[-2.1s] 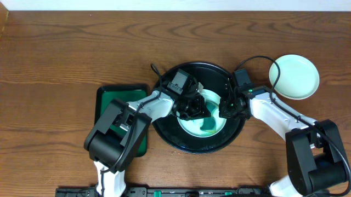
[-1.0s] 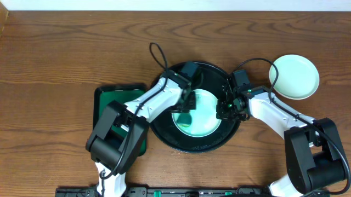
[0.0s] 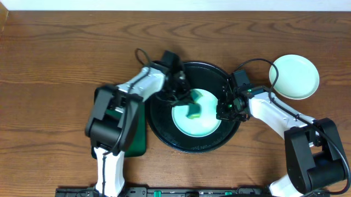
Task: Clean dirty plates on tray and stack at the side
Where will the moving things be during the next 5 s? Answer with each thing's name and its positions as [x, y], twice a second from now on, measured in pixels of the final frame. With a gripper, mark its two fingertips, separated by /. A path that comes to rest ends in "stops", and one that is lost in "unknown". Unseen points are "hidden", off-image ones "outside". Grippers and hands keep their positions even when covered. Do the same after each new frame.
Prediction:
green sponge: [194, 105] [192, 109] [191, 114] [189, 113] [187, 109] [184, 106] [177, 109] [176, 97] [180, 92] [182, 88] [150, 102]
robot's left gripper: [190, 102]/[191, 102] [169, 106]/[170, 106] [189, 113]/[190, 113] [213, 109]/[214, 109] [200, 102]/[201, 102] [179, 105]/[180, 105] [173, 104]/[174, 104] [173, 90]/[174, 90] [179, 82]/[180, 82] [180, 78]/[181, 78] [139, 101]/[140, 101]
robot's right gripper: [220, 117]/[220, 117] [215, 119]/[215, 119] [218, 120]/[218, 120] [222, 120]/[222, 120] [222, 121]/[222, 121] [221, 119]/[221, 119] [217, 121]/[217, 121] [218, 122]/[218, 122] [218, 122]/[218, 122] [219, 122]/[219, 122] [208, 116]/[221, 120]

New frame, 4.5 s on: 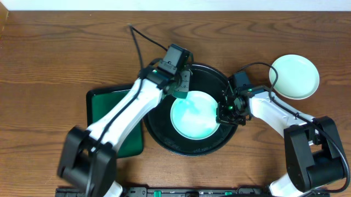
mint green plate: [195, 115] [196, 115] [195, 113] [197, 112] [198, 111] [196, 111] [194, 110] [192, 109] [188, 107] [189, 103] [197, 98]
green sponge: [182, 88] [150, 102] [123, 115] [122, 120] stops
round black tray: [191, 109] [190, 110] [189, 111] [189, 111] [189, 111] [189, 111] [189, 111] [189, 111] [184, 108] [179, 106] [179, 106]
rectangular green tray: [115, 121] [114, 122] [114, 122] [114, 123] [114, 123] [114, 123] [114, 123] [114, 123] [110, 123] [106, 124] [106, 124]
robot's left gripper: [180, 78]/[181, 78] [139, 101]/[140, 101] [118, 107]/[120, 107] [117, 114]/[119, 113] [118, 112]/[119, 112] [118, 113]/[119, 112] [118, 113]/[120, 112] [118, 113]/[120, 112] stops
robot's right gripper: [219, 122]/[219, 122] [208, 116]/[221, 120] [217, 111]/[217, 111] [225, 106]/[225, 106] [219, 102]/[238, 106] [214, 109]/[227, 116] [208, 110]/[222, 116] [205, 108]/[222, 114] [208, 108]/[208, 108] [209, 109]/[209, 109] [228, 89]/[228, 89]

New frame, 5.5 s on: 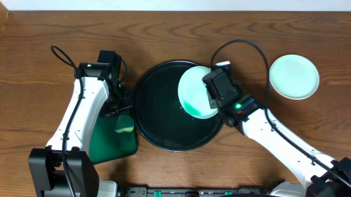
mint green plate: [200, 92] [201, 88] [202, 84] [203, 84] [203, 84] [203, 84] [203, 84] [203, 83] [202, 83] [194, 90] [197, 90]
green sponge: [124, 119] [124, 119] [124, 119] [124, 119] [124, 119] [124, 119] [122, 115] [118, 117] [113, 118] stops
robot's left gripper: [121, 112]/[122, 112] [121, 112]/[122, 112] [121, 112]/[122, 112] [121, 112]/[123, 112] [121, 112]/[123, 112] [121, 112]/[123, 112] [118, 110]/[119, 109] [110, 116]/[113, 114] [104, 119]/[122, 111] [102, 107]/[122, 98] [117, 107]/[138, 101]
robot's right gripper: [222, 86]/[222, 86] [210, 73]/[210, 73] [205, 74]/[205, 74] [206, 74]/[206, 74] [206, 74]/[206, 74] [206, 74]/[206, 74] [206, 74]/[206, 74] [206, 74]/[206, 74] [206, 74]/[206, 74] [205, 80]/[205, 80] [221, 86]/[221, 86]

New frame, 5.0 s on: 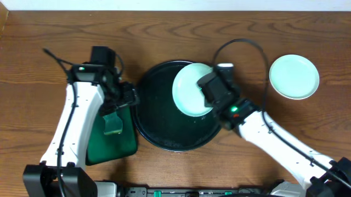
mint green plate: [197, 90] [252, 73] [309, 79] [300, 80] [294, 77] stops
robot's left gripper: [117, 107]/[138, 101] [130, 108]/[152, 104] [131, 108]/[153, 104] [131, 108]/[153, 105] [131, 108]/[153, 105] [129, 106]/[151, 103] [110, 97]/[136, 94] [58, 142]/[93, 142] [46, 190]/[80, 188] [51, 196]/[85, 194] [51, 196]/[85, 194]
robot's right gripper: [221, 86]/[221, 86] [281, 84]/[281, 84] [327, 98]/[327, 98] [316, 97]/[316, 97] [297, 73]/[309, 95] [283, 54]/[307, 67] [258, 72]/[287, 69] [259, 86]/[295, 68] [262, 99]/[300, 80] [262, 101]/[299, 83] [255, 107]/[289, 86]

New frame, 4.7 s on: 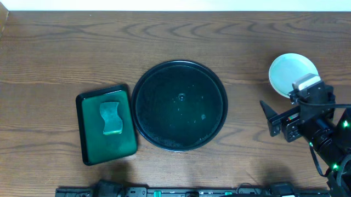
robot's right gripper: [261, 102]/[299, 83] [253, 111]/[286, 90] [251, 125]/[282, 105] [249, 119]/[283, 96] [249, 121]/[283, 104] [256, 115]/[290, 103] [257, 109]/[287, 104] [253, 113]/[280, 111] stops

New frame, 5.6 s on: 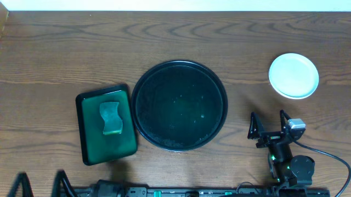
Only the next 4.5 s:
robot's left gripper: [25, 172]/[62, 170] [54, 113]/[81, 107] [69, 108]/[89, 103] [77, 109]/[90, 102] [83, 110]/[92, 103] [92, 118]/[103, 107] [89, 116]/[110, 109] [88, 115]/[112, 110] stops

